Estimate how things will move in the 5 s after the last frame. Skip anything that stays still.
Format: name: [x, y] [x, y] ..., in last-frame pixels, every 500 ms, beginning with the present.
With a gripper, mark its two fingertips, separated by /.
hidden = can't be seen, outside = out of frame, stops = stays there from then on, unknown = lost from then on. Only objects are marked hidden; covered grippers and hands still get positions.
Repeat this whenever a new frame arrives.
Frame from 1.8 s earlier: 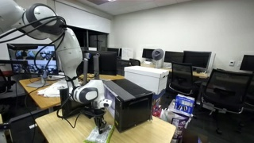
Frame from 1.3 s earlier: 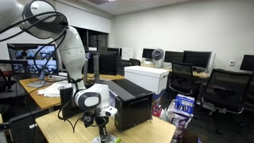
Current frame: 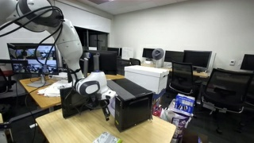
gripper: [108, 121]/[108, 121] [96, 124]/[96, 123] [99, 135]/[99, 135] [103, 141]/[103, 141] outside outside outside [105, 141]/[104, 139] [105, 141]/[102, 135] [111, 141]/[103, 137] [111, 141]/[103, 136]

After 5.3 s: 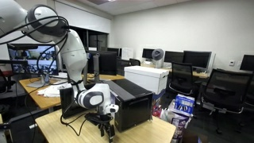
gripper: [111, 141]/[103, 136] [111, 141]/[103, 136] outside/[104, 139] [110, 141]/[109, 141] outside outside outside/[110, 141] [114, 113]/[106, 110] [102, 92]/[93, 90] [98, 89]/[89, 87] [88, 81]/[78, 79]

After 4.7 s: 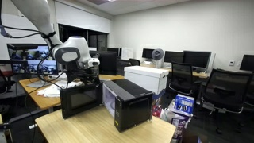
black microwave door: [82, 99] [82, 99] [82, 99] [82, 99] [82, 99] [85, 100] [92, 103] [99, 105] [106, 104] [109, 102] [110, 102]
gripper: [97, 89]/[87, 87] [85, 78]/[75, 76] [79, 80]/[71, 79] [75, 81]/[73, 81] [69, 83]/[69, 83] [70, 88]/[70, 88] [85, 89]/[85, 89] [93, 95]/[93, 95] [103, 94]/[102, 95] [113, 93]/[112, 93] [105, 86]/[100, 86]

